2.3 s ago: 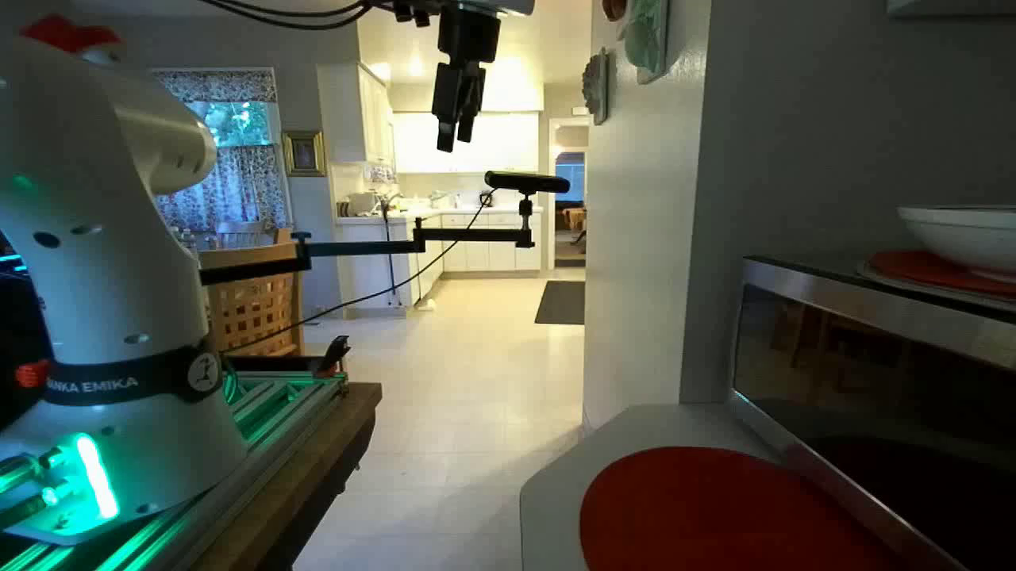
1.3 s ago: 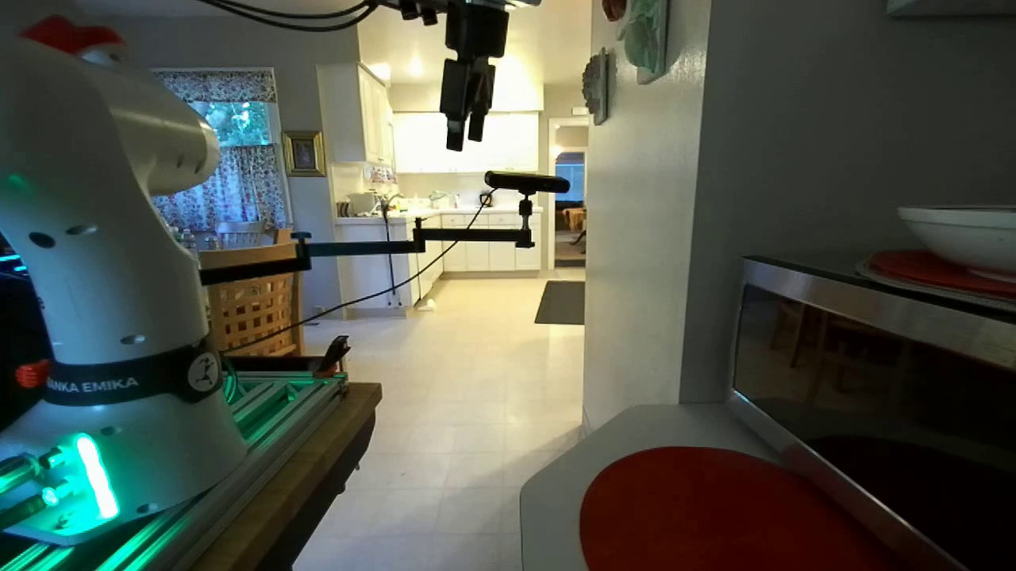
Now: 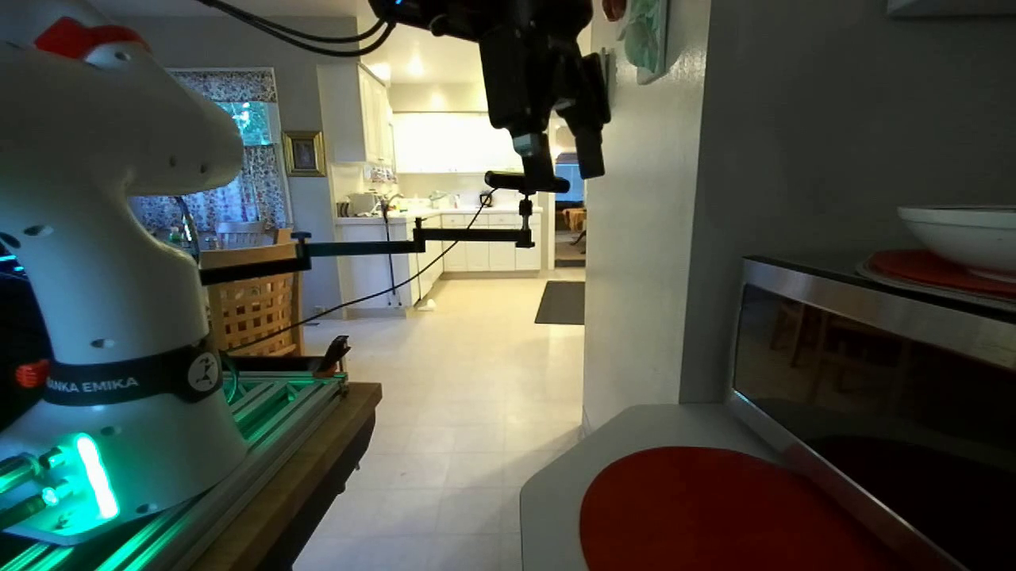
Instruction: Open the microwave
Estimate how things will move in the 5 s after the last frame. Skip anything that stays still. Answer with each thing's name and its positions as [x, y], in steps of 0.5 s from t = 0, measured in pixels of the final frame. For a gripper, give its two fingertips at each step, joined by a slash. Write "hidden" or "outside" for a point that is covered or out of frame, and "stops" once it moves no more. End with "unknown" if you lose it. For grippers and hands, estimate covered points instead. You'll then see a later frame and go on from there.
gripper: [545, 185]/[591, 176] [552, 206]/[599, 191] [575, 211]/[640, 188] [709, 281]/[782, 229] [861, 398]/[925, 326] [904, 435]/[1003, 363] [905, 517]/outside [933, 531]/outside [943, 557]/outside [881, 558]/outside outside

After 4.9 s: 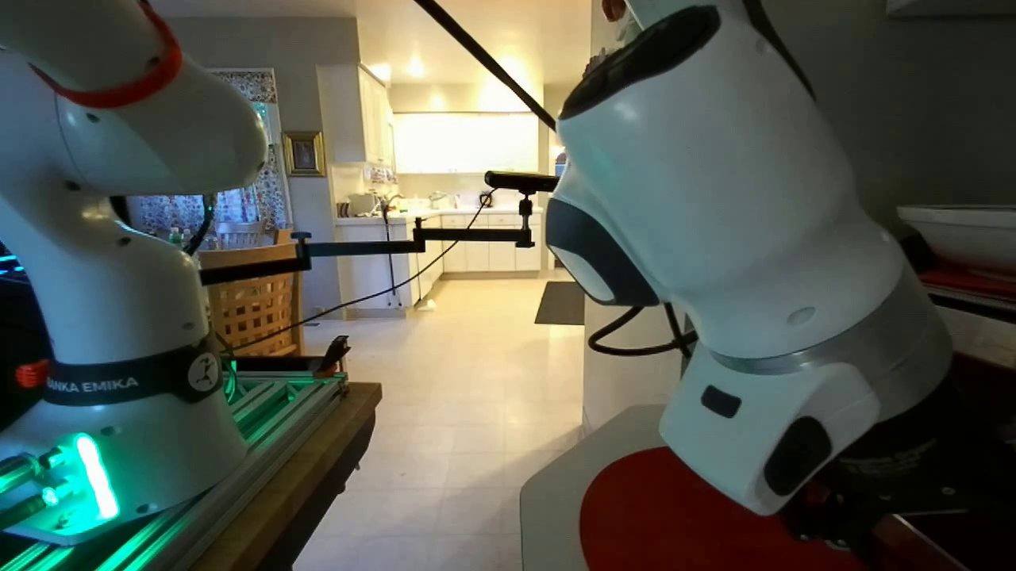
gripper: [883, 566]/outside outside outside outside outside outside outside outside outside outside outside

